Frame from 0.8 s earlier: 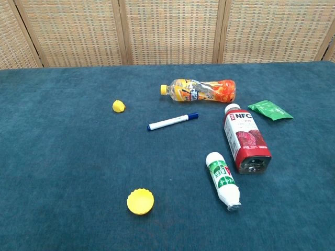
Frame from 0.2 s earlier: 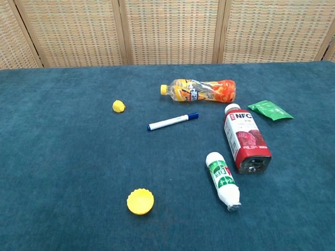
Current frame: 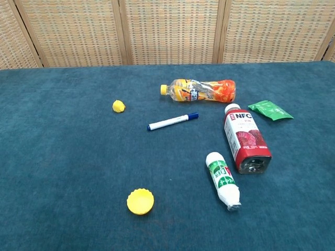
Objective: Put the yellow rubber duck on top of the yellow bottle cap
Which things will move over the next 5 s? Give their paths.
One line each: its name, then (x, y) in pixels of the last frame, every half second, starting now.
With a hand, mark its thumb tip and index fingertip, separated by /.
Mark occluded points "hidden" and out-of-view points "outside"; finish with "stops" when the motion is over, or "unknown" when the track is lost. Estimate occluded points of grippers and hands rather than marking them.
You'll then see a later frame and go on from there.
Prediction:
yellow rubber duck: (119, 107) (119, 107) (119, 107) (119, 107) (119, 107) (119, 107) (119, 107) (121, 106) (128, 107) (115, 133) (127, 157)
robot hand: outside outside (43, 97)/(54, 70) (71, 101)/(79, 80) (100, 109)/(106, 92) (111, 110)/(117, 96) (117, 112)/(120, 100) (120, 111)/(123, 100) (126, 113)/(131, 101) (110, 140)/(120, 125) (120, 166)/(132, 149)

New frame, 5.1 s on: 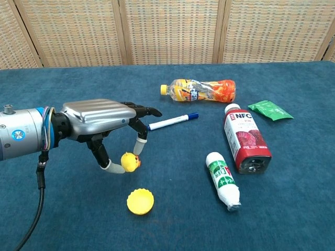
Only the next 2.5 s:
yellow rubber duck: (130, 162) (132, 180) (132, 191) (136, 197) (138, 202) (137, 204)
robot hand: (123, 170)/(136, 154) (124, 189)/(138, 172) (124, 200)/(140, 183) (129, 206)/(145, 189) (130, 201)/(161, 170) (99, 160)/(137, 102)

